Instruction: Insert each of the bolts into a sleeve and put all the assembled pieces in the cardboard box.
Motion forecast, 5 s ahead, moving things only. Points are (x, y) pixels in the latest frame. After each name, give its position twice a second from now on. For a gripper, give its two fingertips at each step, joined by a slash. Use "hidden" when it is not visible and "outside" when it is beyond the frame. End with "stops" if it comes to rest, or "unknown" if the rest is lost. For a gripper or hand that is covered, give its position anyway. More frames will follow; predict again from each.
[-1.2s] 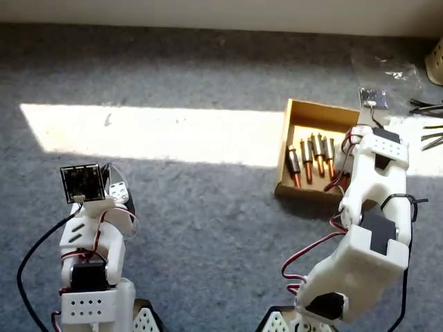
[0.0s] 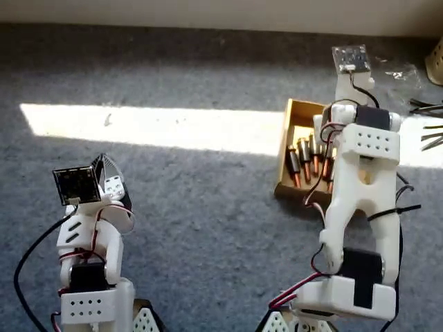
left gripper: (102, 154)/(105, 154) (113, 150)/(116, 150) (123, 153)/(126, 153) (127, 158)/(130, 158) (128, 166)/(132, 166) (127, 188)/(130, 188) (126, 212)/(130, 212) (127, 223)/(130, 223) stops
right gripper: (332, 151)/(352, 154) (333, 119)/(348, 120) (323, 132)/(333, 133) (310, 165)/(315, 164) (298, 191)/(302, 190) (293, 207)/(297, 206) (288, 220)/(292, 219) (286, 229)/(290, 228) stops

